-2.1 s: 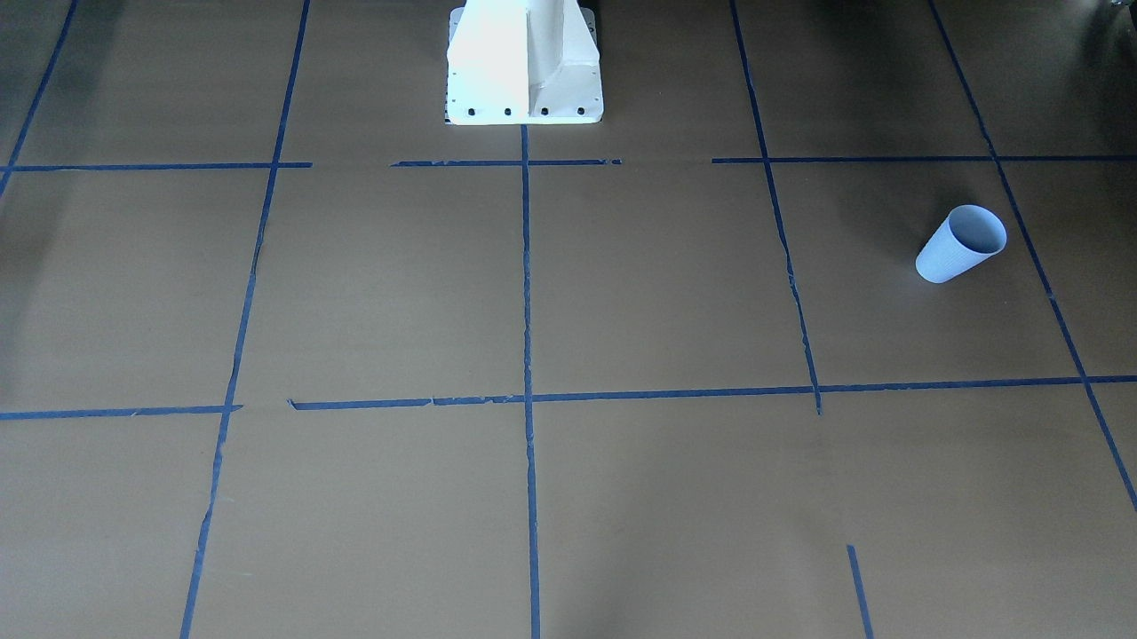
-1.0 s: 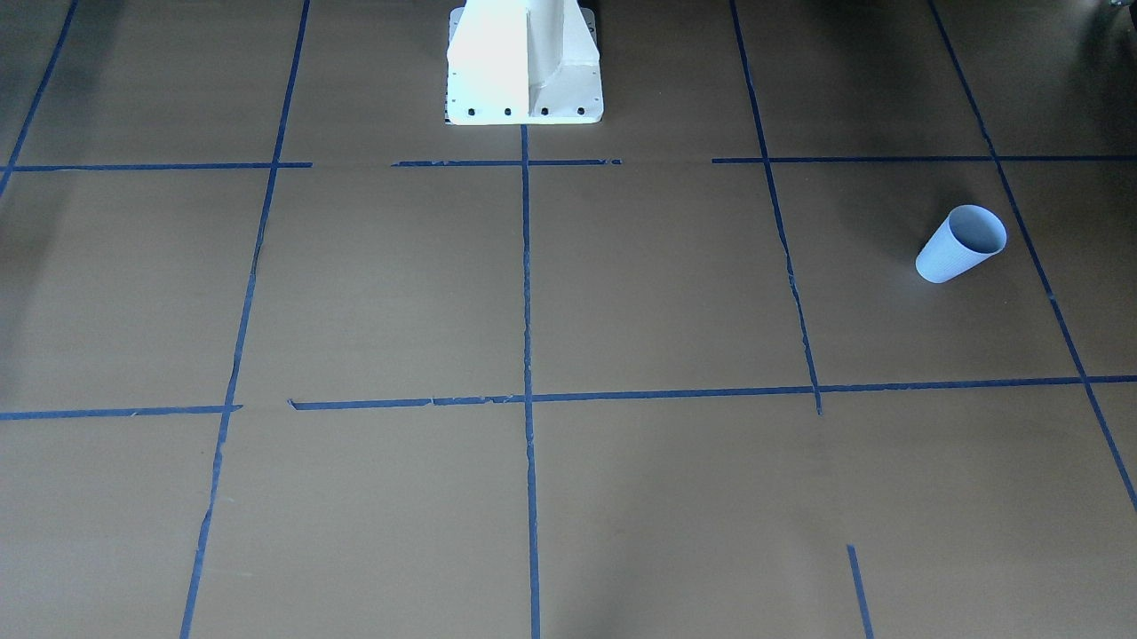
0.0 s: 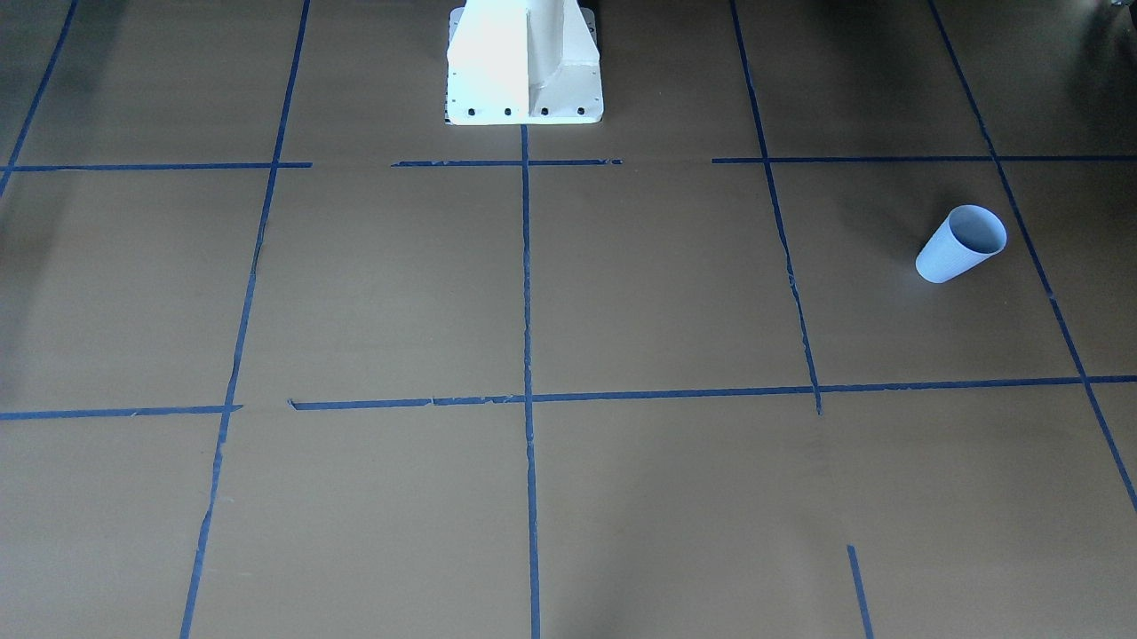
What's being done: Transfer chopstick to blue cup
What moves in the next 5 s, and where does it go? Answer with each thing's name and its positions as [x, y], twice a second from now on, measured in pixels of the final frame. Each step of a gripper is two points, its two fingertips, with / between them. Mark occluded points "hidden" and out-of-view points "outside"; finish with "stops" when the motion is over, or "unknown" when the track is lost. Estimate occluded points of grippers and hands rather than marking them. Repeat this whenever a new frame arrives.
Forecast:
blue cup: [961, 243] [961, 243] [961, 243] [961, 243] [961, 243] [961, 243] [961, 244] [961, 245] [958, 235] [927, 219] [767, 210]
robot's left gripper: outside [1129, 217]/[1065, 217] [1053, 211]/[997, 212] [1032, 214]/[976, 216] [1020, 220]/[965, 222] [1019, 223]/[964, 225] [1017, 234]/[964, 235] [1001, 240]/[971, 241] [982, 231]/[979, 231] [956, 196]/[953, 196] [746, 206]/[744, 207]

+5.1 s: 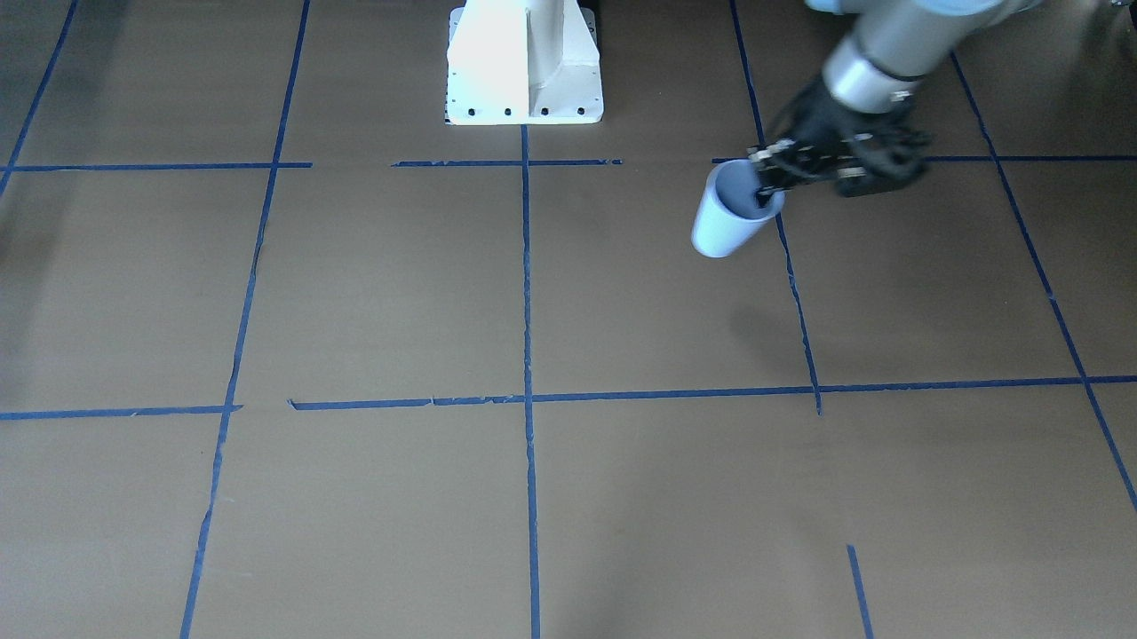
blue cup: [734, 208] [582, 244] [522, 259] stops
robot's left gripper: [696, 213]/[694, 214] [570, 238]/[567, 239] [547, 252]/[544, 253] [545, 254]/[542, 254] [568, 249]/[531, 258] [596, 222]/[534, 239] [669, 163]/[601, 173] [727, 161]/[658, 169] stops

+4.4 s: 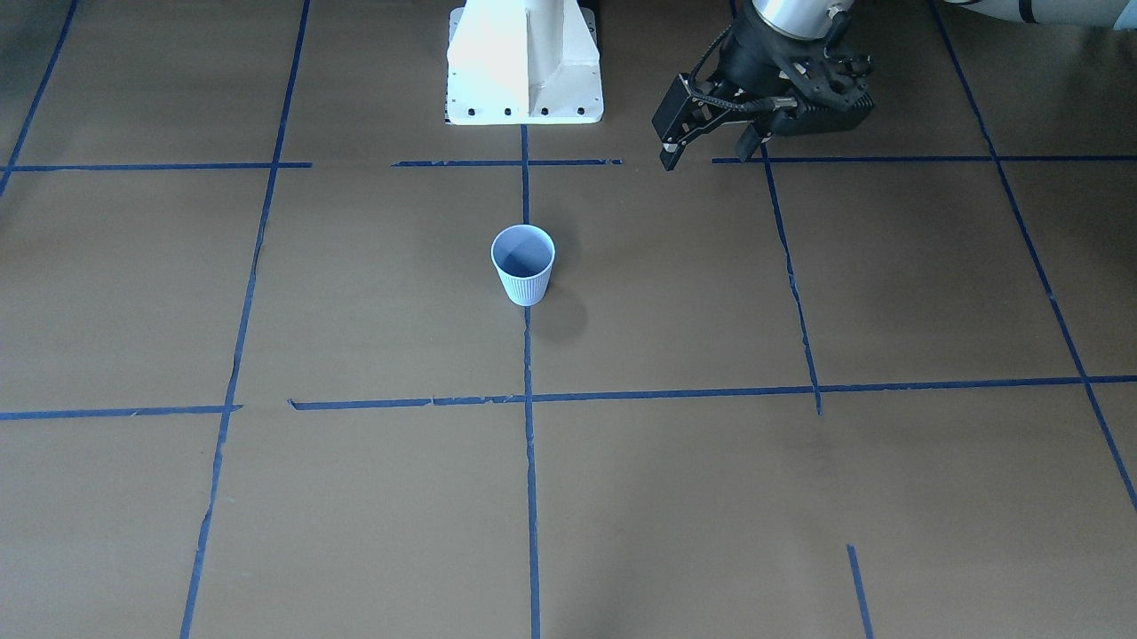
pink chopstick: hidden hidden hidden hidden hidden hidden hidden hidden hidden [9, 325] [124, 298]
robot's left gripper: [733, 160]/[664, 169] [733, 159]/[664, 167] [733, 158]/[664, 167] [734, 160]/[666, 169] [732, 158]/[665, 168] [731, 158]/[664, 168] [731, 158]/[664, 168] [731, 158]/[664, 168] [740, 161]/[673, 173] [788, 180]/[720, 190] [902, 204]/[829, 208]
robot's right gripper: outside outside outside outside outside outside outside outside outside outside [223, 288]/[213, 291]

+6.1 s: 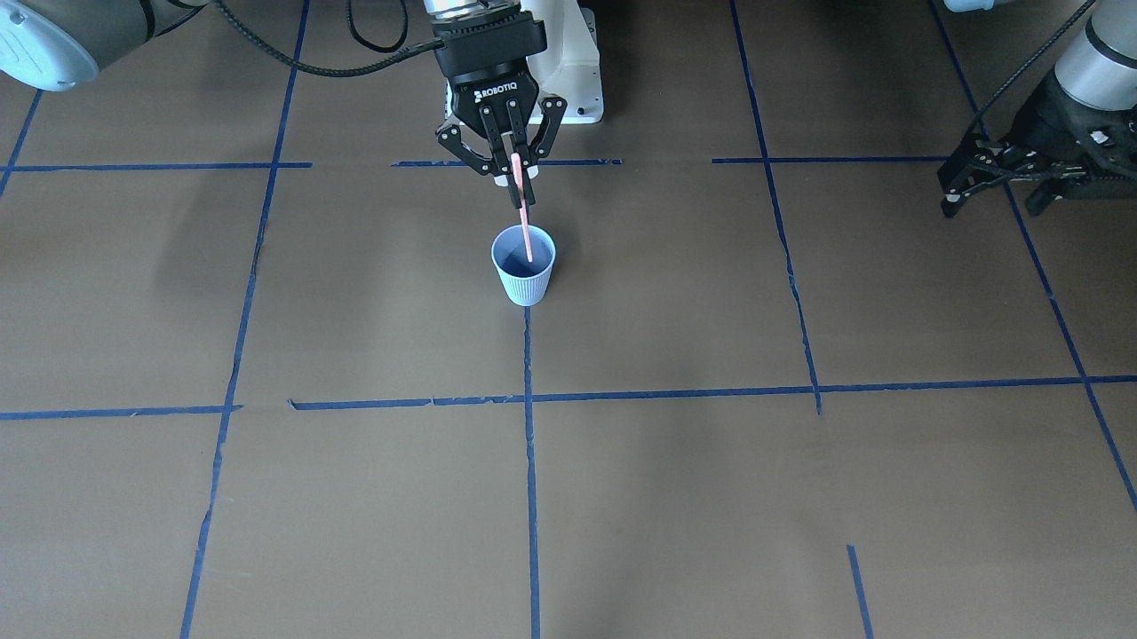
pink chopstick: [522, 208] [521, 232] [520, 257] [519, 275] stops
robot's left gripper: [1023, 213]/[944, 215] [1024, 212]/[945, 214] [1025, 213]/[946, 215] [1045, 215]/[965, 217] [1131, 238]/[1049, 233] outside outside outside stops
robot's right gripper: [524, 209]/[517, 212] [536, 201]/[515, 207] [559, 177]/[484, 200] [489, 209]/[407, 234] [291, 263]/[201, 294] [13, 274]/outside outside outside outside outside outside

